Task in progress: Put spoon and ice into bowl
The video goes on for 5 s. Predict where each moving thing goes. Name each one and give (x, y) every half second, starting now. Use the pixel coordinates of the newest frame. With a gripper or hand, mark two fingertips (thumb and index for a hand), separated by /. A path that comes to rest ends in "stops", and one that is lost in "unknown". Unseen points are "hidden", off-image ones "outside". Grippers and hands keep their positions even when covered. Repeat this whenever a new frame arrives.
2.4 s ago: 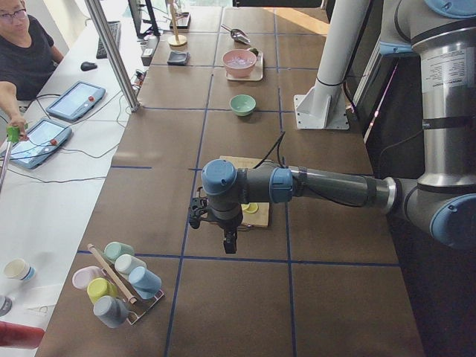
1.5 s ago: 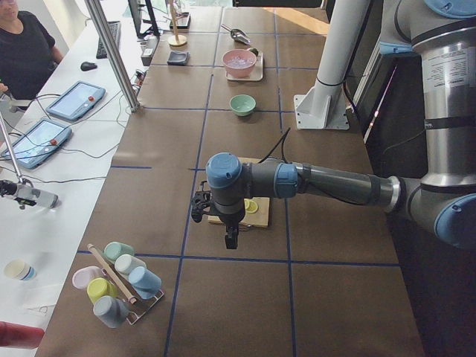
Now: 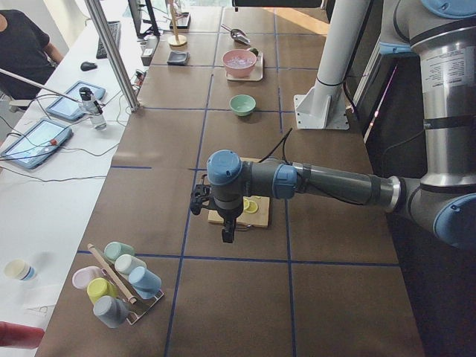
hand on the left: outside outside outside (68, 89)/(67, 100) (62, 77)/(63, 87) (56, 64)/(60, 73) (52, 57)/(57, 65) outside outside outside outside
robot's left gripper: (231, 238)/(236, 212) (232, 235)/(236, 211) (228, 224)/(235, 201) (228, 210)/(234, 188) (222, 191)/(230, 171) (227, 175)/(235, 159) (230, 176)/(237, 161) (230, 179)/(237, 165) (232, 179)/(238, 167) (233, 178)/(237, 170) (235, 176)/(237, 172)
robot's right gripper: (237, 11)/(234, 6) (237, 12)/(234, 6) (237, 13)/(235, 7) (237, 16)/(235, 10) (237, 19)/(236, 14) stops

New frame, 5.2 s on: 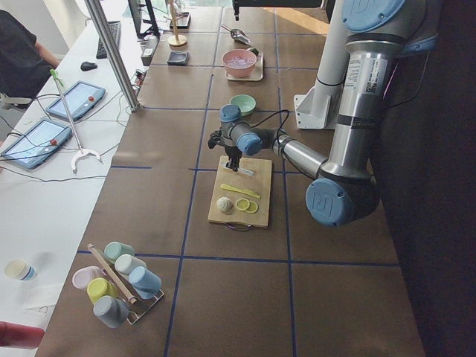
white plastic spoon: (239, 170) (243, 147) (247, 124) (250, 102) (251, 102) (250, 104) stops
hand on the left: outside outside outside (40, 54)/(48, 62) (41, 43)/(51, 48) (51, 32)/(61, 36) (60, 29)/(69, 33) (58, 35)/(66, 40) (56, 42)/(64, 47) (55, 47)/(62, 52) outside
robot's left gripper: (236, 173)/(237, 171) (237, 150)/(238, 148) (246, 118)/(246, 116) (248, 103)/(248, 101) (250, 101)/(250, 100) (250, 102)/(250, 98) (248, 100)/(248, 94) (241, 104)/(241, 96) (240, 120)/(242, 110) (241, 127)/(242, 116) (241, 127)/(242, 116)
robot's right gripper: (238, 20)/(236, 15) (238, 20)/(236, 15) (238, 20)/(236, 15) (238, 20)/(237, 15) (238, 21)/(237, 15) (238, 21)/(237, 16) (238, 22)/(237, 17) (235, 33)/(235, 28) (231, 55)/(234, 49) (234, 62)/(240, 55) (238, 62)/(244, 55)

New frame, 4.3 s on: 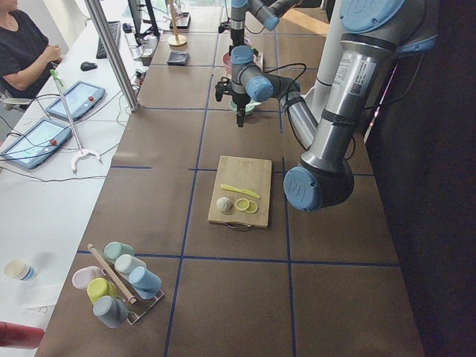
robot's left gripper: (241, 126)/(242, 115) (241, 127)/(242, 116) (241, 127)/(242, 116) (241, 127)/(242, 116) (241, 127)/(242, 116) (241, 127)/(242, 116) (242, 125)/(243, 114) (242, 126)/(243, 114) (242, 128)/(244, 116) (243, 148)/(246, 135) (230, 186)/(237, 171)
robot's right gripper: (232, 62)/(237, 55) (237, 61)/(243, 54) (240, 65)/(246, 57) (243, 65)/(245, 62) (242, 60)/(244, 58) (250, 73)/(251, 72) (249, 93)/(250, 91) (247, 100)/(248, 98) (239, 93)/(244, 87) (227, 55)/(234, 51) (235, 28)/(237, 23)

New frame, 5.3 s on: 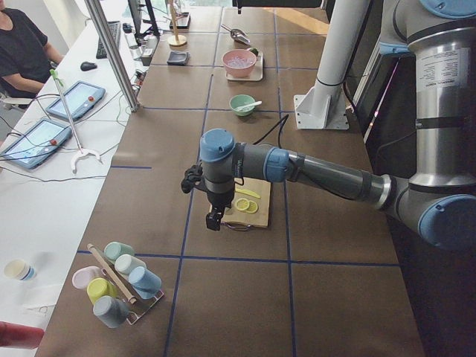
robot's left gripper: (220, 220)/(230, 201) (216, 247)/(225, 222) (219, 250)/(224, 223) (226, 255)/(229, 228) (228, 252)/(231, 226) (232, 255)/(235, 228) (234, 257)/(237, 230) (237, 259)/(239, 232) stops
robot's right gripper: (240, 16)/(240, 10) (240, 5)/outside stops

